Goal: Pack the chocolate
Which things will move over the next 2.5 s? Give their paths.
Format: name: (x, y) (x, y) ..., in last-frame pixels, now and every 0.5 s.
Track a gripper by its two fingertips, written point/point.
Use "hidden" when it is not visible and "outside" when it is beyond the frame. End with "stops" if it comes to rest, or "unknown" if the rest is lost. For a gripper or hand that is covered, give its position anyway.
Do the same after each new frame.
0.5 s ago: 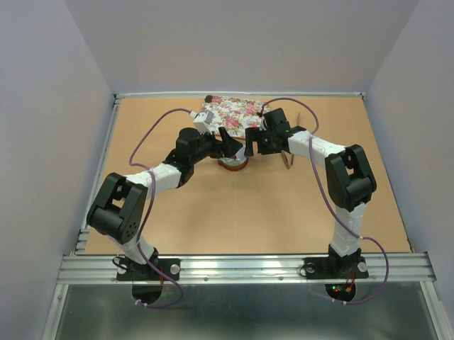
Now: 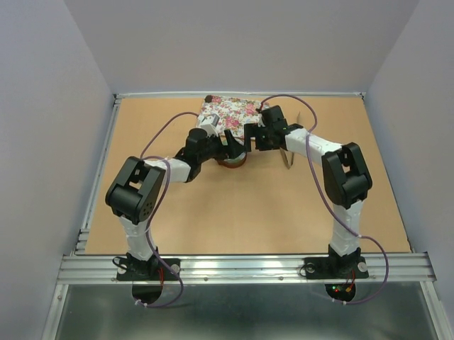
robot's left gripper: (230, 148)/(245, 148) (233, 143)/(248, 143) (233, 142)/(247, 142) (231, 142)/(246, 141) (193, 119)/(210, 116) (151, 126)/(174, 118)
robot's right gripper: (245, 149)/(263, 147) (246, 145)/(265, 144) (246, 145)/(265, 144) (249, 150)/(268, 149) (265, 137)/(287, 136) (303, 138)/(327, 141)

